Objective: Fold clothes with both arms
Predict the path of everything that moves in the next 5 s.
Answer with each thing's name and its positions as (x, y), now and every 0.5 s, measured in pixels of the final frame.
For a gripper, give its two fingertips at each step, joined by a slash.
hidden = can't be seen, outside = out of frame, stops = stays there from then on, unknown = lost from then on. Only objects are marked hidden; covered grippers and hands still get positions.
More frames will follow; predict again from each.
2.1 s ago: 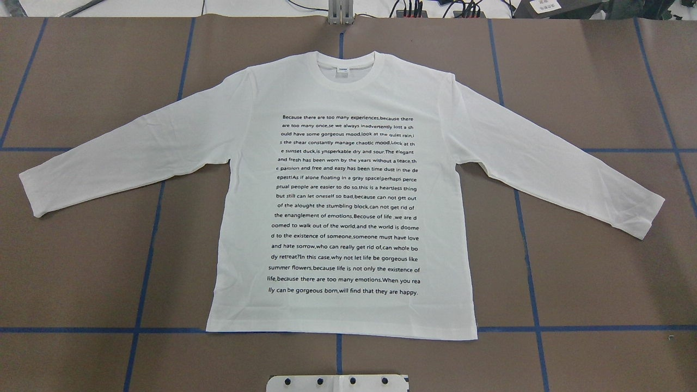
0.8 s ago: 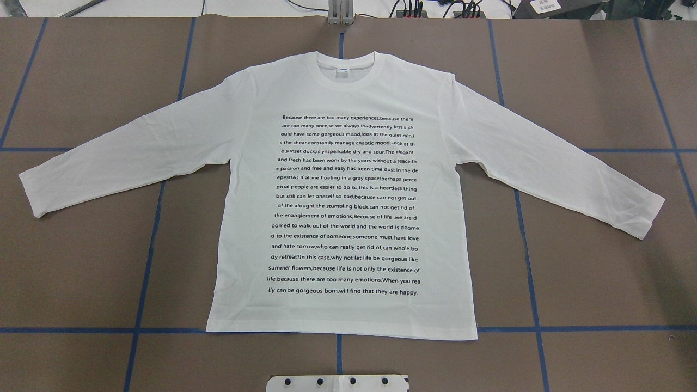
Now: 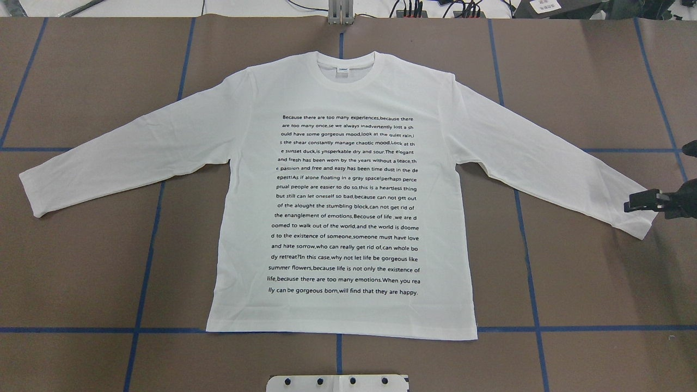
white long-sleeve shirt with printed text: (343, 189) (343, 189) (343, 189) (342, 189) (339, 189) (331, 189) (324, 189) (319, 190) stops
robot's right gripper: (624, 212)/(661, 217) (622, 216)/(655, 222) (627, 221)/(654, 226) (635, 222)/(636, 222) (593, 185)/(594, 185) (504, 110)/(505, 110) (417, 64)/(418, 64) (331, 66)/(332, 66) (279, 99)/(280, 99) (261, 134)/(262, 134) (256, 151)/(267, 148)

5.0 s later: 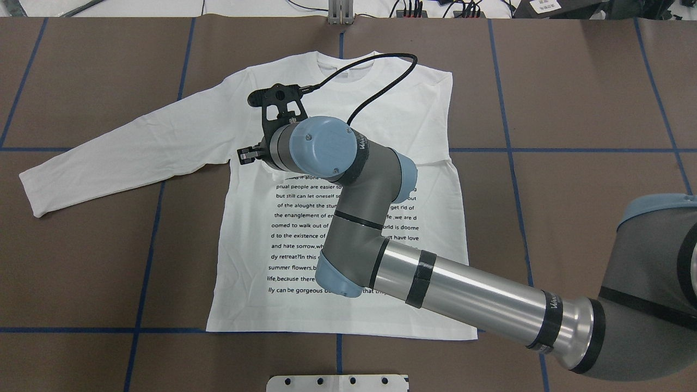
robot's left gripper: outside outside outside outside outside outside outside outside outside outside outside/(13, 185)
robot's right gripper: (257, 150)/(265, 148) (248, 156)/(288, 147) (263, 151)/(303, 147) (243, 147)/(282, 146) (213, 142)/(252, 147) (192, 124)/(231, 132) (242, 102)/(284, 108) (368, 98)/(411, 95) (521, 86)/(565, 77) (643, 105)/(684, 92) (667, 113)/outside

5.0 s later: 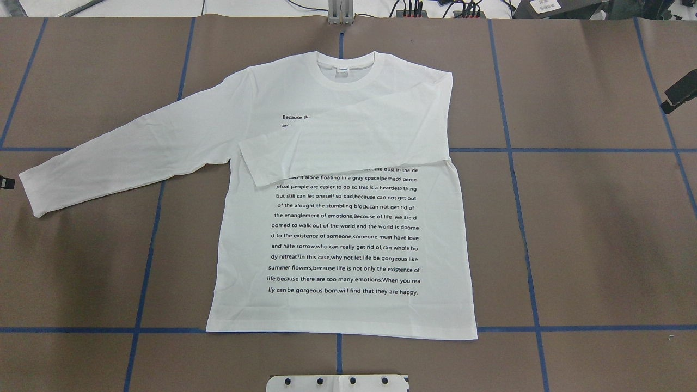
white long-sleeve shirt with printed text: (314, 192) (314, 192) (314, 192) (314, 192) (314, 192) (314, 192) (314, 192) (314, 192) (318, 192) (325, 193) (331, 193)
robot's left gripper: outside/(11, 184) (3, 192)/(36, 196) (20, 196)/(50, 201) (31, 198)/(58, 203) (33, 199)/(59, 205) (31, 207)/(55, 212) (33, 209)/(53, 214) (44, 211)/(45, 211) (61, 200)/(62, 200) (119, 160)/(119, 160) (194, 108)/(195, 108)
robot's right gripper: (666, 112)/outside (682, 124)/outside (683, 124)/outside (683, 124)/outside (683, 125)/outside (683, 125)/outside stops

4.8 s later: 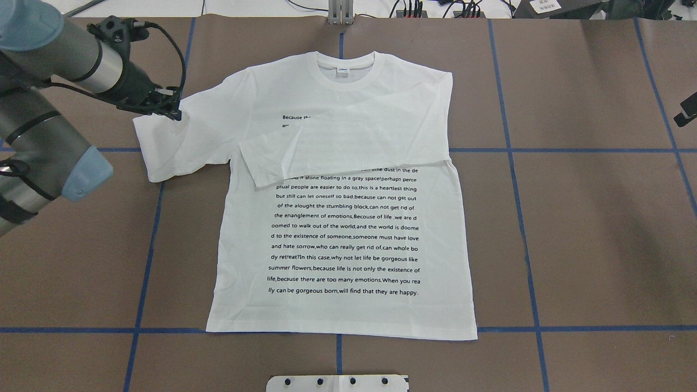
white long-sleeve shirt with printed text: (329, 193) (336, 194) (343, 196) stops
robot's left gripper: (169, 124)/(170, 123) (246, 90)/(247, 90) (318, 98)/(319, 97) (362, 114)/(363, 113) (393, 145)/(393, 145) (407, 178)/(408, 178) (394, 185)/(423, 183) (361, 157)/(399, 156) (291, 117)/(328, 122) (223, 73)/(260, 87) (203, 76)/(241, 92)
robot's right gripper: (678, 123)/outside (680, 121)/outside (683, 121)/outside (684, 121)/outside (685, 122)/outside (686, 122)/outside (685, 120)/outside (633, 102)/(677, 99) (518, 115)/(562, 113) (431, 124)/(472, 124) (388, 115)/(426, 117)

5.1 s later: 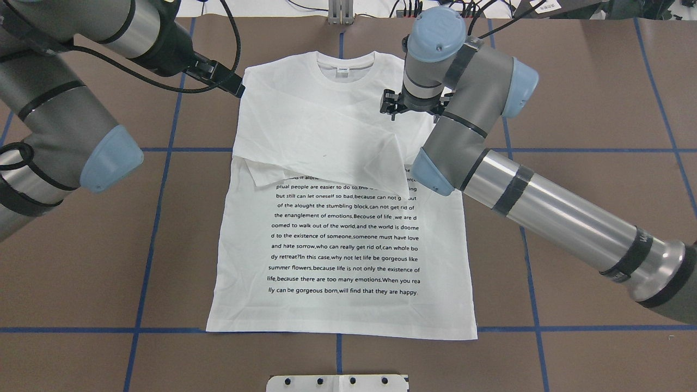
robot's left gripper: (202, 76)/(240, 93) (200, 76)/(239, 93) (201, 76)/(240, 93) (202, 76)/(240, 93) (202, 76)/(240, 93) (202, 80)/(241, 97) (187, 130)/(226, 143) (183, 211)/(225, 218) (195, 296)/(236, 297) (195, 316)/(236, 315) (197, 317)/(234, 316)
robot's right gripper: (384, 115)/(422, 117) (376, 129)/(413, 131) (384, 138)/(421, 138) (401, 146)/(438, 140) (441, 148)/(478, 137) (446, 139)/(486, 128) (475, 167)/(521, 162) (463, 224)/(510, 227) (467, 272)/(514, 276) stops

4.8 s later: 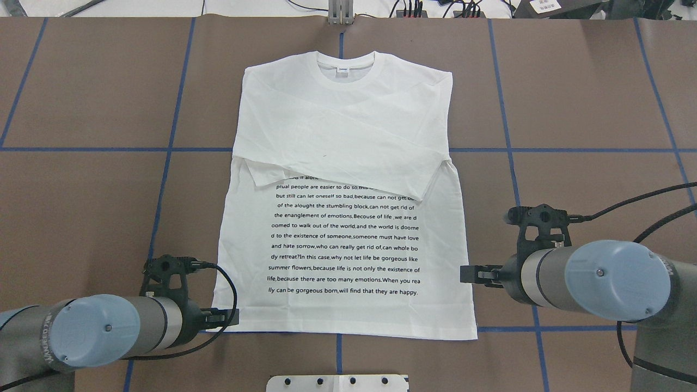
robot's left gripper: (196, 316)/(235, 315) (203, 319)/(237, 318) (208, 321)/(237, 320) (213, 321)/(233, 321) (223, 323)/(224, 323) (237, 328)/(237, 328) (253, 326)/(254, 326) stops
robot's right gripper: (468, 275)/(515, 279) (468, 275)/(515, 279) (468, 275)/(515, 279) (469, 275)/(515, 279) (471, 276)/(518, 280) (472, 277)/(517, 282) (469, 291)/(512, 298) (460, 311)/(498, 317) (459, 321)/(493, 325) (459, 326)/(488, 330) (461, 330)/(484, 333)

